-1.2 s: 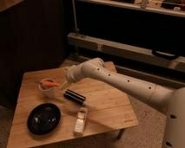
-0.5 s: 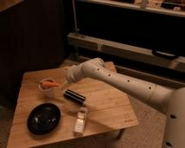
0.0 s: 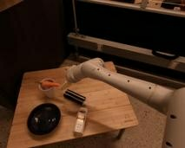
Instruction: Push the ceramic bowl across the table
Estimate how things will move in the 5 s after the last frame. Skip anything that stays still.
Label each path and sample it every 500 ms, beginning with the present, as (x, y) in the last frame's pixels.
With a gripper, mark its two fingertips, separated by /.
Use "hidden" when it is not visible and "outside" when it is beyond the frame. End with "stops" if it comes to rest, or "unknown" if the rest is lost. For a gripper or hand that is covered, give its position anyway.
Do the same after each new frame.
robot's right gripper: (63, 71)/(60, 89) (63, 71)/(60, 89) (63, 71)/(60, 89) (63, 72)/(60, 90) (63, 73)/(60, 91) (61, 85)/(58, 105) (62, 88)/(59, 109) (75, 91)/(72, 112) (80, 91)/(78, 112) (78, 92)/(78, 110) (70, 95)/(72, 113)

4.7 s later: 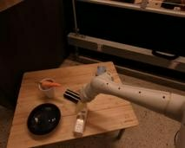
black ceramic bowl: (44, 119) (44, 119) (44, 119) (43, 119) (40, 119) (35, 119) (30, 119) (25, 120) (22, 121) (20, 121) (16, 121)
robot's right gripper: (74, 93)/(76, 111) (65, 98)/(68, 115) (62, 102)/(65, 119) (57, 106)/(61, 122) (53, 105)/(58, 121) (47, 106)/(53, 121) (45, 107)/(52, 121) (37, 107)/(45, 120) (36, 107)/(42, 121) (34, 107)/(41, 120) (28, 108)/(36, 120)

